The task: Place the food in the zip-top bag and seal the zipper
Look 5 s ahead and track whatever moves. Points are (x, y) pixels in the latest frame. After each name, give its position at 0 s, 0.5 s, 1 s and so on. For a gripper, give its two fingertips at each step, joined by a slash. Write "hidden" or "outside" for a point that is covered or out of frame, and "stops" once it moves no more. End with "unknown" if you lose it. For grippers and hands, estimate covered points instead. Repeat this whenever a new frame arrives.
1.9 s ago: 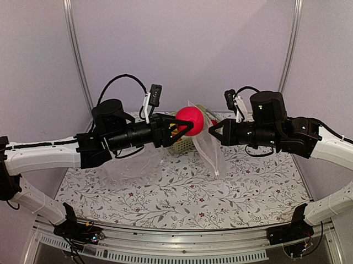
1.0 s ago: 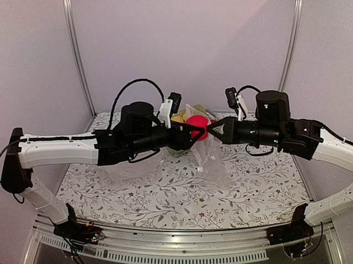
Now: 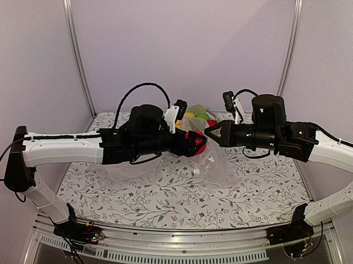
red apple: (195, 142) (197, 145) (202, 151) (204, 150) (204, 149) (204, 145) (205, 145) (206, 144) (209, 144) (216, 156) (224, 168)
clear zip bag with white slider: (210, 154) (210, 153) (214, 154) (214, 153) (212, 151) (211, 147) (211, 147) (212, 148) (210, 143) (213, 142) (217, 141)
robot's left gripper: (188, 135)/(206, 140) (190, 134)/(208, 139) (189, 128)/(207, 134) (176, 127)/(191, 134) (179, 151)/(189, 154) (186, 156)/(192, 156) (190, 154)/(193, 154) (194, 154)/(196, 153) (195, 148)/(195, 148) (199, 131)/(199, 131) (191, 137)/(191, 137)
robot's right gripper: (206, 131)/(206, 131) (207, 132)/(207, 132) (211, 134)/(211, 134) (214, 133)/(214, 133) (214, 131)/(214, 131) (214, 129)/(214, 129) (214, 128)/(214, 128) (214, 128)/(214, 128) (216, 129)/(216, 129) (228, 132)/(228, 132) (239, 120)/(239, 120)

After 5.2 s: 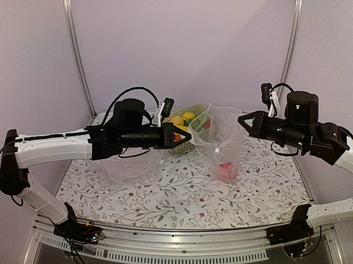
white radish with green leaves: (194, 133) (194, 133) (194, 133) (194, 133) (194, 133) (194, 133) (194, 133) (185, 121) (178, 114) (176, 117) (186, 124)
robot's left gripper: (190, 137)/(190, 137) (187, 140)/(191, 139) (162, 120)/(176, 118) (176, 129)/(188, 130) (174, 135)/(184, 136) (181, 135)/(188, 136) (181, 135)/(187, 135) (171, 117)/(177, 117) (154, 123)/(161, 123) (147, 126)/(152, 127) (156, 131)/(160, 132)
robot's right gripper: (239, 119)/(239, 119) (233, 125)/(233, 125) (231, 127)/(231, 127) (230, 127)/(230, 127) (227, 130)/(227, 130) (226, 130)/(226, 130) (226, 130)/(226, 130) (226, 130)/(226, 130) (226, 130)/(226, 130) (223, 132)/(223, 132) (222, 132)/(222, 132)

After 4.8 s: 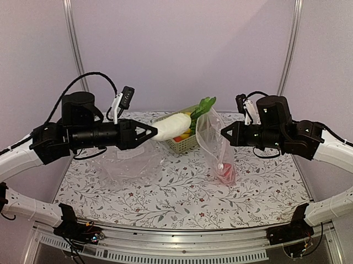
red apple: (226, 173) (226, 173) (228, 173) (231, 173) (234, 172) (237, 171) (237, 171) (238, 170) (239, 170) (238, 170) (231, 170)
clear zip bag with white slider: (217, 142) (217, 143) (218, 145) (215, 150) (213, 154) (212, 156) (214, 157) (216, 157) (212, 155) (212, 151) (213, 146)
white radish with green leaves: (181, 122) (194, 130) (193, 135) (189, 143) (195, 144) (200, 149) (204, 154) (210, 158) (222, 165) (222, 165) (217, 163)
robot's left gripper: (152, 131)/(157, 132) (163, 137)/(167, 138) (164, 139)/(170, 140) (162, 145)/(169, 146) (169, 144)/(176, 145) (181, 148)/(188, 149) (187, 152)/(194, 152) (188, 152)/(200, 152) (178, 136)/(194, 137) (155, 127)/(172, 127) (152, 127)/(169, 125)
robot's right gripper: (222, 131)/(222, 131) (223, 132)/(223, 132) (223, 133)/(223, 133) (215, 135)/(215, 135) (205, 142)/(205, 142) (201, 142)/(201, 142) (199, 141)/(199, 141) (200, 138)/(200, 138) (205, 134)/(205, 134) (211, 132)/(211, 132) (221, 125)/(221, 125)

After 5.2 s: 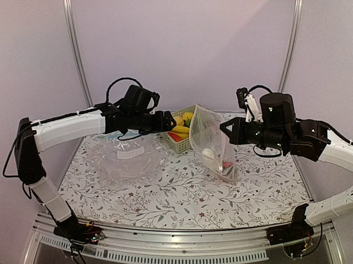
yellow banana: (176, 129) (176, 129) (176, 128) (177, 128) (176, 128) (173, 130) (165, 134) (163, 136) (161, 137) (161, 137) (158, 132)
green basket of toy food: (188, 129) (188, 129) (189, 129) (189, 128) (189, 128) (184, 130) (177, 134) (175, 135) (173, 136) stops
clear zip bag with blue strip: (128, 158) (128, 158) (128, 158) (128, 158) (128, 158) (127, 158) (119, 160) (116, 161) (113, 161) stops
robot's left gripper: (158, 127)/(175, 124) (170, 126)/(184, 120) (172, 128)/(183, 121) (171, 126)/(181, 119) (172, 125)/(183, 120) (164, 132)/(176, 132) (149, 139)/(161, 142) (152, 129)/(166, 125) (156, 139)/(168, 132) (156, 139)/(168, 133) (157, 137)/(164, 133)

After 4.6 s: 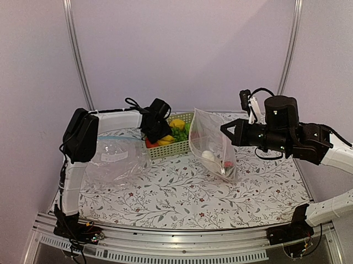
red apple: (227, 170) (227, 170) (227, 170) (227, 170) (227, 170) (227, 170) (227, 170) (227, 170) (230, 173) (237, 179) (240, 179)
clear zip bag with white slider: (213, 145) (213, 145) (212, 145) (212, 145) (212, 145) (212, 145) (212, 146) (212, 146) (216, 148) (221, 153) (223, 155)
white radish with green leaves: (215, 164) (215, 164) (215, 164) (215, 164) (215, 164) (215, 164) (215, 164) (215, 164) (219, 165) (224, 172) (227, 175)
yellow banana: (162, 137) (157, 130) (153, 123) (149, 116) (150, 112) (161, 109) (187, 114) (198, 125) (196, 134) (195, 139) (198, 144)
robot's left gripper: (156, 139)/(167, 133) (157, 137)/(164, 133) (152, 129)/(159, 126) (147, 120)/(154, 116) (141, 115)/(147, 112) (151, 116)/(156, 116) (185, 116)/(190, 118) (192, 128)/(198, 131) (189, 140)/(195, 143) (189, 145)/(194, 148) (192, 150)/(198, 153)

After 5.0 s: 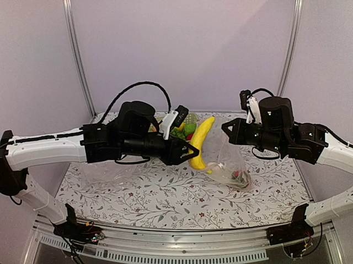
red apple: (240, 179) (238, 174) (240, 175) (248, 168) (244, 175) stops
white radish with green leaves: (227, 175) (224, 171) (226, 170) (232, 166) (226, 172) (227, 173) stops
yellow banana: (199, 145) (207, 150) (211, 151) (219, 150) (216, 154) (220, 155) stops
robot's left gripper: (193, 150)/(198, 153) (199, 153)/(206, 155) (204, 152)/(211, 152) (212, 148)/(219, 146) (208, 149)/(221, 145) (191, 136)/(206, 133) (165, 135)/(182, 134) (142, 132)/(161, 129) (147, 131)/(164, 130) (147, 134)/(161, 134) (144, 139)/(157, 140)
robot's right gripper: (223, 126)/(223, 126) (217, 128)/(217, 128) (214, 130)/(214, 130) (213, 130)/(213, 130) (215, 130)/(215, 130) (217, 131)/(217, 131) (219, 130)/(219, 130) (225, 128)/(225, 128) (228, 128)/(228, 128) stops

